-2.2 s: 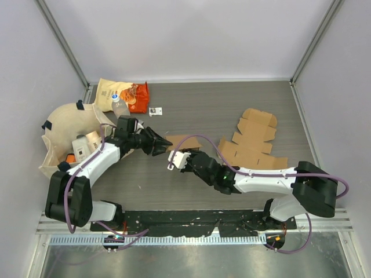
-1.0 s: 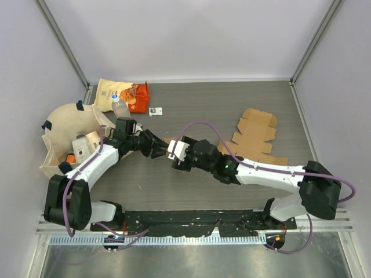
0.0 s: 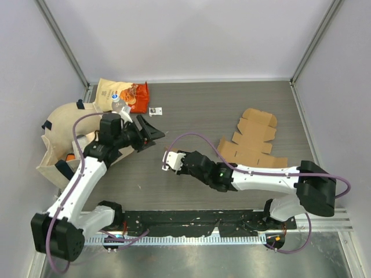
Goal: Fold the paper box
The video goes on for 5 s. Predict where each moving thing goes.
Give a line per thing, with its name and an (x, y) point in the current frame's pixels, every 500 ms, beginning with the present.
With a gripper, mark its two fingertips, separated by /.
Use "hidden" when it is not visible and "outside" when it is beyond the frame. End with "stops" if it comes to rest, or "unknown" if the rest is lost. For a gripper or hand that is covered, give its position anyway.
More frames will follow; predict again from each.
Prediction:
small brown cardboard box: (181, 158) (187, 162) (192, 166) stops
robot's left gripper: (155, 142)/(164, 134) (161, 144)/(168, 144) (158, 156)/(168, 156) (169, 155)/(178, 158) (175, 156)/(180, 159) (175, 158)/(179, 160) (175, 156)/(181, 160) (178, 158)/(179, 159) (178, 159)/(178, 159) (178, 162)/(179, 162) (179, 163)/(179, 163)
robot's right gripper: (181, 160)/(184, 153) (190, 168)/(192, 162) (190, 173)/(195, 158) (200, 161)/(211, 155) (209, 167)/(216, 165) (210, 166)/(215, 164) (209, 165)/(213, 164) (209, 166)/(209, 165) stops

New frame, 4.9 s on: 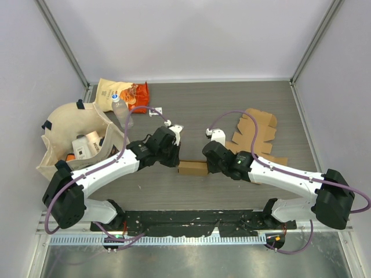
small brown cardboard box: (193, 168) (193, 168) (193, 169) (193, 169) (193, 169) (193, 169) (193, 167) (192, 164) (192, 164) (191, 163) (193, 159)
robot's left gripper: (179, 163)/(179, 163) (179, 164)/(179, 164) (178, 165)/(179, 165) (178, 167)/(178, 167) (178, 167)/(178, 167) (178, 167)/(179, 167) (178, 167)/(179, 168) (168, 162)/(186, 163) (171, 155)/(180, 152) (176, 156)/(178, 155) (172, 160)/(173, 160)
robot's right gripper: (209, 164)/(209, 164) (209, 164)/(209, 164) (208, 164)/(208, 164) (199, 171)/(211, 167) (206, 158)/(218, 165) (204, 162)/(210, 170) (206, 164)/(208, 169) (206, 163)/(208, 167) (206, 163)/(208, 167) (204, 163)/(206, 167) (201, 166)/(203, 167)

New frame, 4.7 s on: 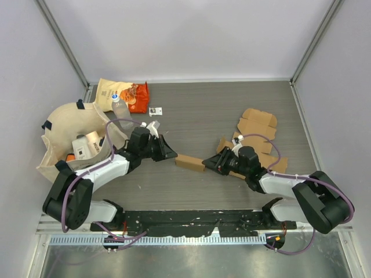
small brown cardboard box: (190, 163) (195, 155) (200, 150) (199, 149) (194, 141) (189, 110) (190, 99) stops
die-cut cardboard box blank: (252, 147) (252, 147) (252, 147) (252, 147) (252, 147) (252, 147) (252, 147) (251, 147) (246, 149) (215, 162) (206, 169)
robot's left gripper: (176, 156)/(177, 155) (164, 170)/(171, 167) (162, 147)/(174, 147) (163, 141)/(174, 141) (163, 146)/(173, 147) (164, 147)/(174, 148) (167, 152)/(179, 154) (201, 147)/(214, 148) (219, 146)/(220, 146) (183, 148)/(183, 148) (184, 150)/(184, 150)
robot's right gripper: (203, 163)/(206, 166) (202, 178)/(205, 179) (200, 157)/(211, 156) (201, 150)/(214, 152) (198, 142)/(205, 145) (193, 106)/(200, 108) (191, 97)/(203, 98) (234, 103)/(248, 109) (245, 136)/(260, 141) (220, 139)/(232, 140) (193, 138)/(198, 133)

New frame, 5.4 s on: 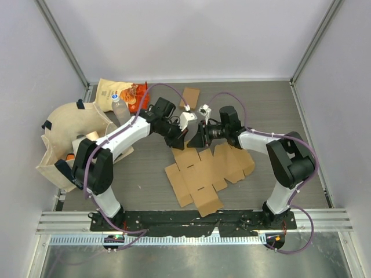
die-cut cardboard box blank: (208, 173) (202, 167) (213, 162) (213, 165) (204, 172) (198, 174) (198, 170) (193, 171) (192, 162) (193, 159) (194, 160)
robot's left gripper: (184, 148)/(184, 149) (157, 118)/(175, 124) (159, 156)/(176, 153) (168, 157)/(183, 154) (174, 149)/(174, 149) (175, 146)/(175, 146) (176, 141)/(176, 141) (175, 140)/(176, 140) (172, 123)/(184, 125) (188, 122)/(189, 122) (192, 138)/(196, 139)
robot's right gripper: (188, 145)/(189, 144) (202, 132)/(202, 132) (236, 131)/(236, 132) (241, 136)/(241, 137) (232, 146)/(238, 151) (214, 145)/(225, 146) (200, 136)/(209, 133) (199, 142)/(200, 141) (202, 135)/(203, 135) stops

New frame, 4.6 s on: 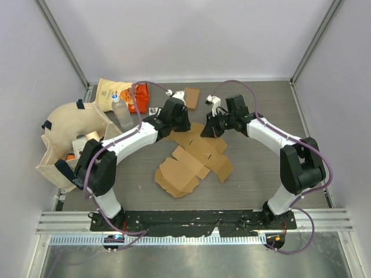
die-cut cardboard box blank: (193, 159) (194, 160) (196, 161) (197, 161) (198, 161) (199, 163) (199, 165) (197, 165) (201, 167) (199, 163) (197, 158)
robot's left gripper: (190, 126)/(191, 126) (180, 140)/(189, 141) (173, 152)/(176, 152) (185, 152)/(187, 152) (188, 155)/(193, 155) (175, 134)/(188, 135) (184, 133)/(185, 133) (179, 132)/(191, 136) (189, 138)/(195, 143) (190, 133)/(190, 133) (184, 127)/(184, 127)
robot's right gripper: (202, 135)/(202, 135) (202, 135)/(202, 134) (202, 136)/(202, 136) (200, 137)/(201, 137) (198, 138)/(198, 138) (199, 140)/(200, 139) (199, 140)/(199, 139) (201, 139)/(201, 139) (199, 140)/(199, 139) (199, 137)/(200, 134) (203, 119)/(215, 122)

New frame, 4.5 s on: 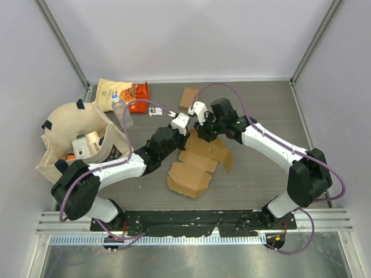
die-cut cardboard box blank: (199, 162) (197, 158) (195, 154) (195, 151) (197, 151) (200, 154) (202, 154) (202, 154) (202, 159) (208, 164) (204, 153)
robot's left gripper: (189, 132)/(189, 133) (184, 127)/(184, 127) (183, 129)/(183, 129) (183, 129)/(184, 129) (164, 131)/(179, 132) (157, 141)/(174, 141) (172, 147)/(172, 147) (183, 150)/(184, 150) (180, 143)/(181, 143) (183, 149)/(184, 149) (174, 138)/(174, 138)
robot's right gripper: (199, 137)/(202, 132) (201, 120)/(213, 123) (198, 122)/(201, 135) (197, 124)/(197, 126) (202, 135)/(202, 135) (202, 135)/(202, 135) (202, 135)/(202, 135) (203, 134)/(203, 135) (204, 136)/(205, 136) (205, 139)/(205, 139) (198, 128)/(198, 128)

